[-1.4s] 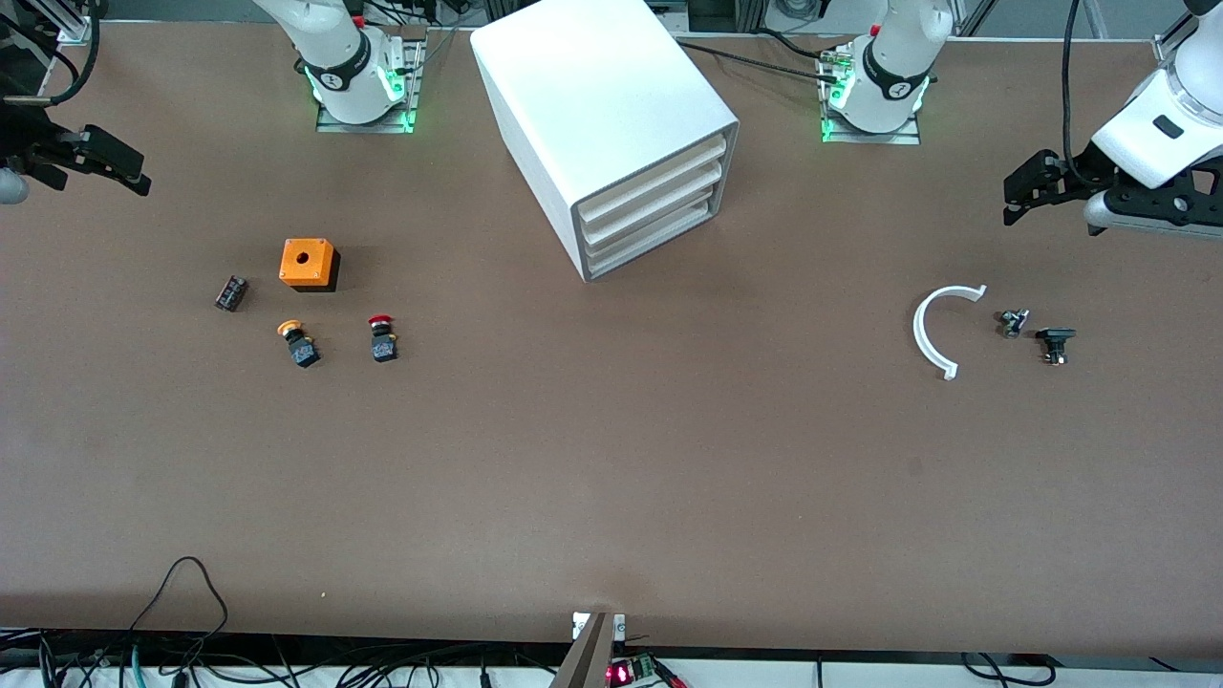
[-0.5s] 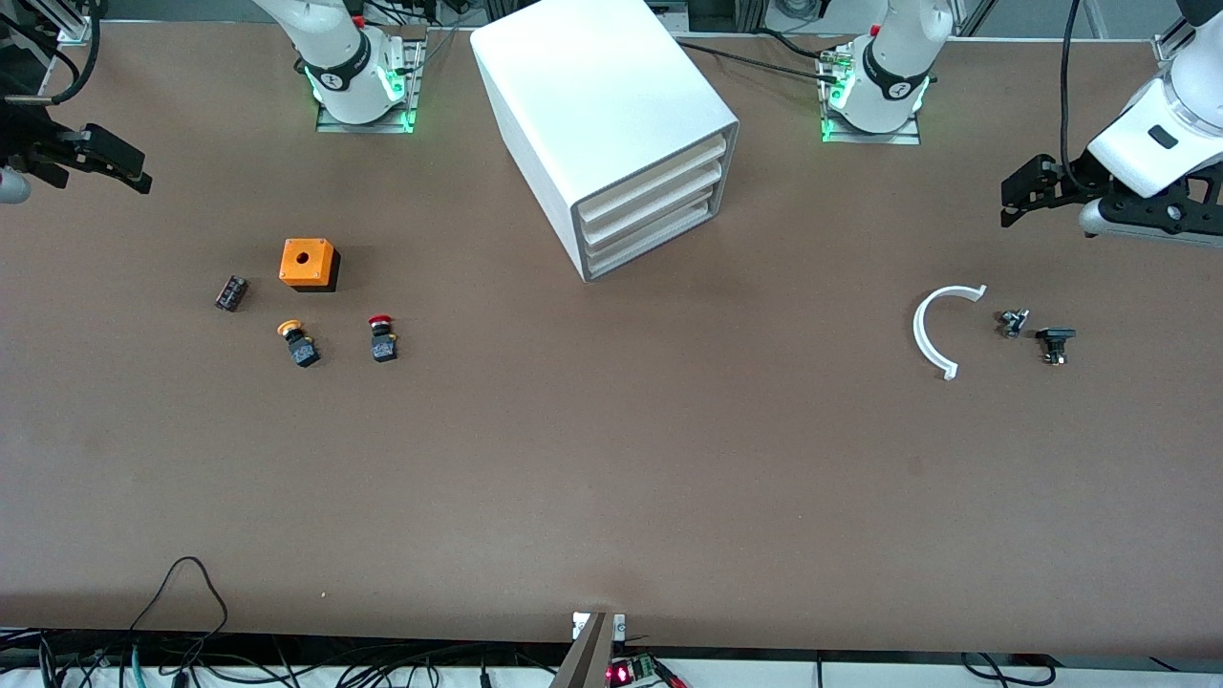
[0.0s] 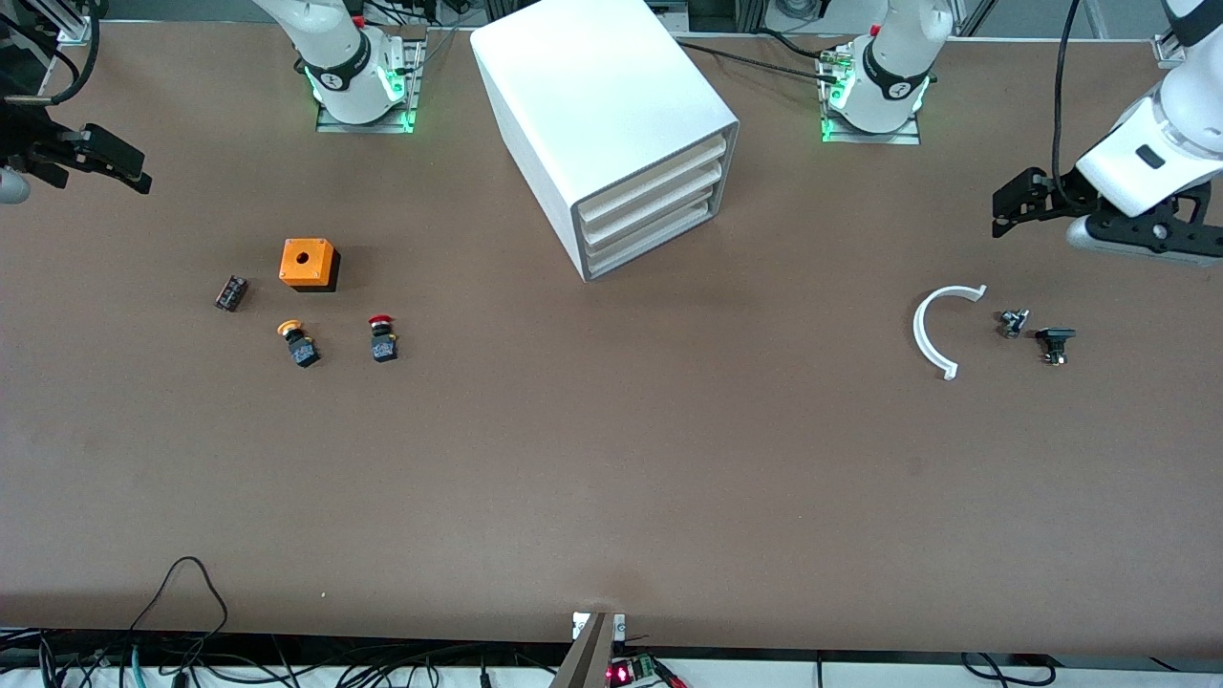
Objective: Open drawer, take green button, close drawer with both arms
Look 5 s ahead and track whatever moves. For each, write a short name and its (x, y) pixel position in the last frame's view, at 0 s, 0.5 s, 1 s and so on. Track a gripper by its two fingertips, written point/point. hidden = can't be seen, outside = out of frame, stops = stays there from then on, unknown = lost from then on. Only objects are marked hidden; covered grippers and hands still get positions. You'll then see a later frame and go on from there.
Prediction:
white bottom drawer: (623, 189) (623, 189) (623, 189) (623, 189) (623, 189) (623, 189) (644, 218) (671, 258) stops
green push button: hidden hidden hidden hidden hidden hidden (667, 248) (680, 269) stops
robot's left gripper: (997, 231)/(1073, 242) (977, 254)/(1048, 265) (889, 276)/(941, 290) (734, 257)/(764, 268) (680, 215)/(698, 228) (657, 194)/(671, 204) (681, 237)/(686, 241) (715, 300)/(726, 306) (812, 354)/(837, 370) (968, 325)/(1017, 359) (1045, 262)/(1123, 284)
robot's right gripper: (68, 181)/(144, 187) (68, 181)/(144, 187) (68, 181)/(144, 187) (68, 181)/(144, 187) (68, 181)/(144, 187) (69, 181)/(146, 187) (73, 185)/(149, 190) (124, 242)/(195, 244) (269, 297)/(333, 284) (399, 314)/(456, 289) (485, 308)/(537, 270)

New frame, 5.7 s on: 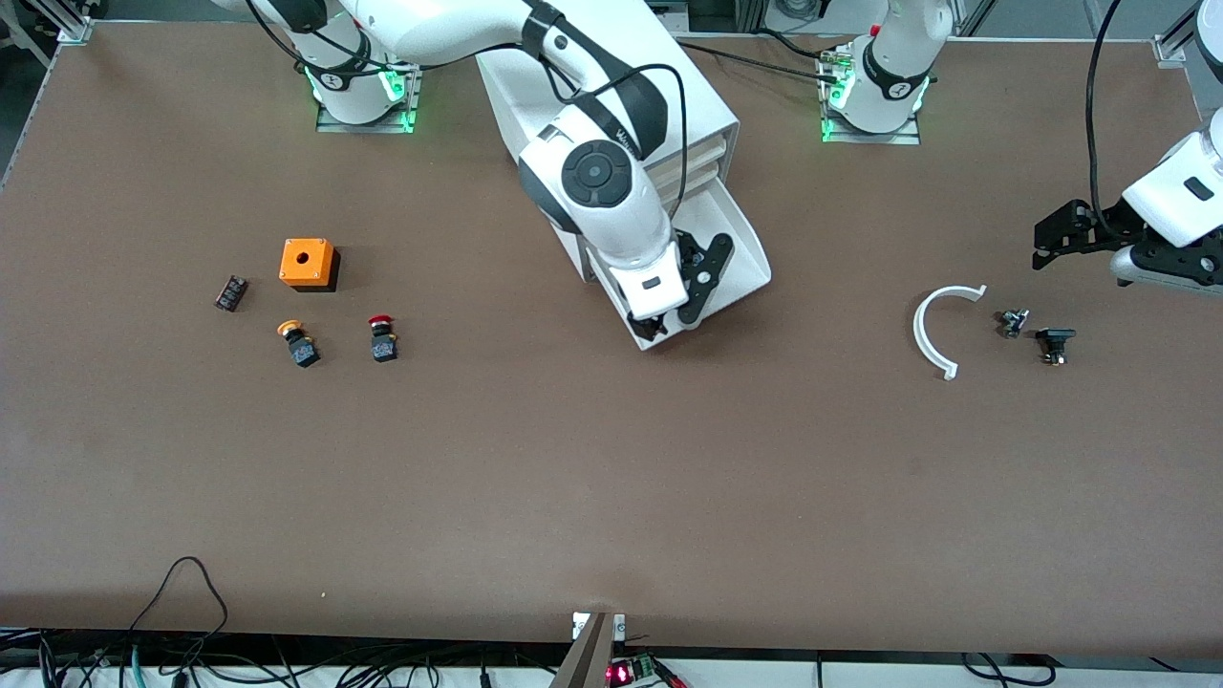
white bottom drawer: (671, 258) (671, 258) (671, 258) (671, 258) (671, 258) (671, 258) (671, 258) (671, 258) (671, 258) (664, 248) (641, 214)
green push button: hidden hidden (680, 269) (680, 269) (680, 269) (680, 269) (681, 269) (680, 272) (676, 277) hidden (451, 334)
robot's left gripper: (1037, 263)/(1116, 279) (1037, 264)/(1115, 279) (1036, 264)/(1115, 279) (1035, 265)/(1113, 280) (1036, 266)/(1114, 281) (1036, 266)/(1113, 281) (1032, 275)/(1108, 289) (966, 318)/(1034, 323) (866, 357)/(923, 353) (740, 354)/(787, 338) (689, 300)/(736, 292)
robot's right gripper: (661, 329)/(687, 278) (672, 307)/(674, 254) (674, 299)/(668, 248) (678, 298)/(671, 249) (682, 291)/(674, 244) (690, 287)/(679, 245) (687, 280)/(681, 257) (703, 276)/(697, 254) (647, 321)/(653, 295) (473, 389)/(493, 369) (434, 342)/(459, 335)

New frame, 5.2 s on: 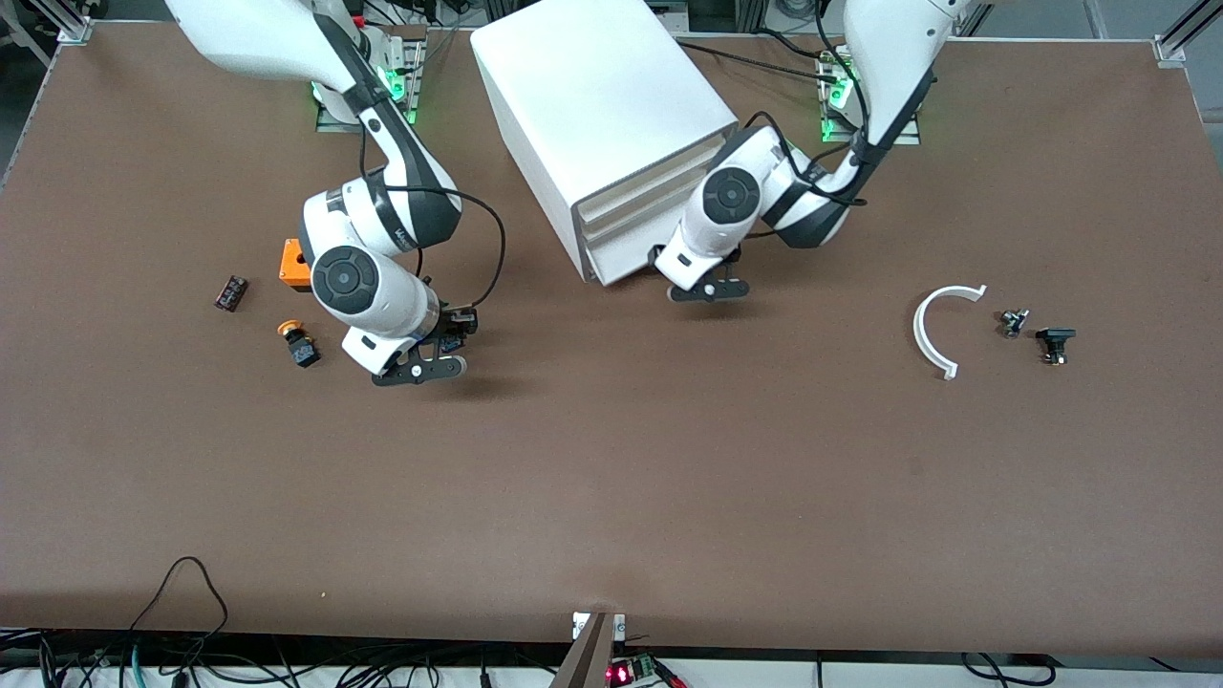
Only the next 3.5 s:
robot's left gripper: (663, 267)/(711, 264) (650, 246)/(697, 246) (768, 345)/(821, 338) (943, 306)/(1014, 318) (1030, 244)/(1111, 263) (1023, 241)/(1103, 261) (1018, 243)/(1098, 257) (1014, 243)/(1094, 257)
robot's right gripper: (435, 337)/(459, 334) (438, 332)/(461, 333) (405, 331)/(456, 340) (331, 325)/(389, 341) (157, 308)/(224, 325) (60, 276)/(135, 283) (65, 235)/(138, 244) (58, 217)/(133, 223)

